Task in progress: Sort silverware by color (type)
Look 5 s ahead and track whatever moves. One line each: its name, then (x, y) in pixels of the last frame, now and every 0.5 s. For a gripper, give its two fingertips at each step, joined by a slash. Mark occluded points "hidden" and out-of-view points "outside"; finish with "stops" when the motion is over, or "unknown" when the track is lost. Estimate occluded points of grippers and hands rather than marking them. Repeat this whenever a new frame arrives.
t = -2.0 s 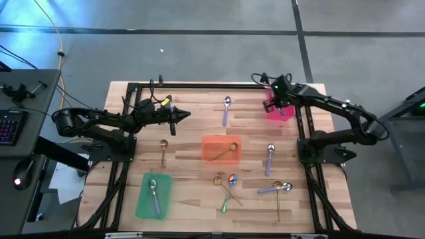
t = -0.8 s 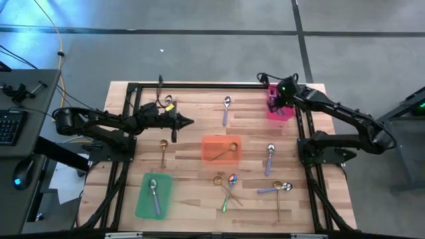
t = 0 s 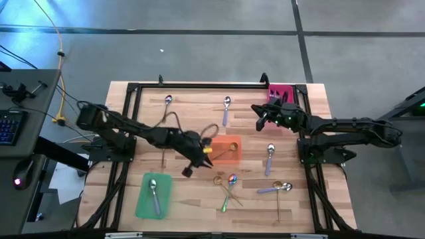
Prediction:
gold spoon: (226, 189) (226, 189) (226, 189) (226, 189) (226, 189) (224, 172) (220, 150) stops
robot's left gripper: (213, 166)/(212, 168) (223, 179)/(220, 184) (226, 183)/(222, 188) (226, 184)/(223, 189) (224, 184)/(223, 186) (223, 182)/(223, 182) (219, 148)/(219, 149) (215, 146)/(215, 146) (214, 148)/(214, 148) (214, 148)/(215, 150) (215, 151)/(216, 153)
robot's right gripper: (251, 106)/(251, 106) (251, 108)/(251, 108) (250, 109)/(250, 109) (250, 110)/(250, 110) (250, 111)/(250, 111) (250, 111)/(250, 111) (249, 112)/(249, 112) stops

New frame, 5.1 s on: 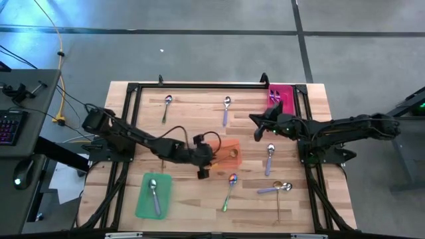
silver spoon with lavender handle: (276, 189) (276, 189) (276, 189) (276, 189) (276, 189) (276, 190) hidden hidden hidden (208, 167) (200, 163)
robot's left gripper: (216, 155)/(216, 157) (203, 155)/(203, 156) (195, 149)/(195, 150) (194, 149)/(194, 150) (194, 149)/(194, 150) (194, 149)/(194, 150) (194, 149)/(194, 150) (193, 157)/(193, 157) (193, 164)/(191, 170) (199, 163)/(198, 170) (199, 165)/(198, 167)
robot's right gripper: (249, 116)/(249, 116) (243, 132)/(243, 132) (254, 174)/(255, 168) (266, 195)/(267, 188) (266, 194)/(266, 188) (265, 190)/(265, 190) (256, 191)/(256, 191) (228, 183)/(228, 183) (202, 172)/(202, 172) (194, 165)/(194, 165) (194, 167)/(194, 163)

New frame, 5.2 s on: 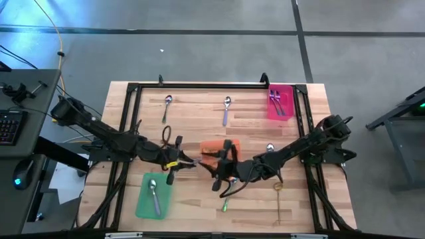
silver spoon with lavender handle: (197, 162) (179, 175) (162, 188) (152, 196) (153, 198) stops
silver spoon with lavender handle: (226, 111) (226, 111) (226, 111) (226, 111) (226, 111) (226, 111) (226, 111) (226, 111) (226, 111) (227, 112) (218, 121)
robot's left gripper: (197, 165)/(197, 166) (169, 182)/(170, 183) (157, 192)/(158, 192) (153, 192)/(154, 193) (157, 194)/(157, 198) (184, 194)/(184, 194) (198, 163)/(198, 163) (200, 131)/(200, 131) (199, 120)/(199, 120) (199, 121)/(199, 121) (193, 121)/(193, 121)
robot's right gripper: (199, 160)/(201, 153) (215, 142)/(215, 141) (214, 141)/(214, 141) (213, 142)/(213, 142) (215, 153)/(215, 153) (224, 156)/(224, 156) (240, 134)/(240, 134) (235, 111)/(236, 110) (222, 109)/(228, 107) (227, 114)/(228, 113) (214, 119)/(214, 119)

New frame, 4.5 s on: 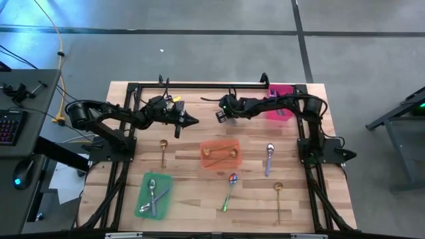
silver spoon with lavender handle: (227, 112) (218, 121) (210, 123) (209, 124) (208, 124) (208, 124) (206, 125) (202, 129) stops
robot's left gripper: (199, 121)/(199, 121) (193, 121)/(193, 121) (194, 122)/(194, 124) (194, 121)/(194, 124) (191, 119)/(191, 122) (191, 121)/(191, 124) (184, 118)/(185, 120) (187, 121)/(189, 124) (190, 124)/(192, 128) (187, 127)/(189, 130) (188, 128)/(189, 129)
robot's right gripper: (227, 114)/(228, 113) (214, 119)/(214, 119) (212, 118)/(212, 118) (206, 120)/(209, 116) (205, 124)/(207, 121) (205, 121)/(205, 121) (201, 123)/(201, 123) (197, 128)/(197, 128) stops

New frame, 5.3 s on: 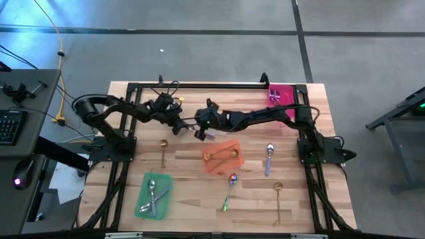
gold spoon: (163, 154) (163, 154) (163, 154) (163, 154) (163, 154) (163, 154) (163, 154) (163, 154) (164, 152) (168, 148) (177, 147)
silver spoon with lavender handle: (199, 131) (191, 133) (180, 154) (169, 174) (157, 193) (159, 195) stops
robot's left gripper: (188, 126)/(188, 126) (180, 122)/(180, 122) (166, 144)/(166, 144) (148, 171)/(148, 171) (151, 181)/(150, 182) (156, 174)/(155, 177) (168, 154)/(168, 155) (163, 144)/(166, 148) (160, 150)/(164, 153) (163, 149)/(163, 149) (177, 143)/(177, 143)
robot's right gripper: (195, 119)/(195, 119) (207, 104)/(207, 104) (222, 106)/(222, 106) (221, 108)/(221, 108) (221, 109)/(221, 109) (221, 110)/(221, 110) (223, 112)/(223, 112) (224, 112)/(224, 112) (224, 113)/(224, 113) (224, 114)/(224, 114) (239, 111)/(239, 111)

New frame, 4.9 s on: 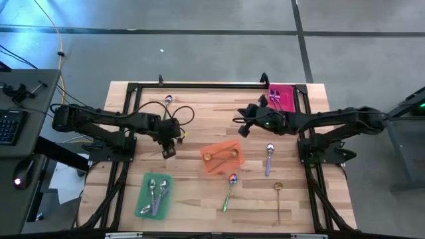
gold spoon: (174, 147) (190, 144) (214, 150) (223, 152) (224, 153) (224, 153) (224, 153) (224, 152) (225, 148) stops
robot's left gripper: (173, 145)/(173, 145) (194, 140)/(194, 140) (221, 147)/(221, 147) (228, 148)/(228, 148) (227, 146)/(227, 149) (215, 152)/(214, 152) (197, 143)/(197, 143) (197, 138)/(197, 138) stops
robot's right gripper: (238, 110)/(238, 110) (242, 110)/(242, 110) (244, 108)/(244, 108) (245, 108)/(245, 108) (247, 108)/(247, 108) (242, 118)/(242, 118) (227, 160)/(227, 160) (213, 175)/(213, 175) (210, 163)/(210, 163) (224, 184)/(224, 184) (232, 192)/(229, 187)

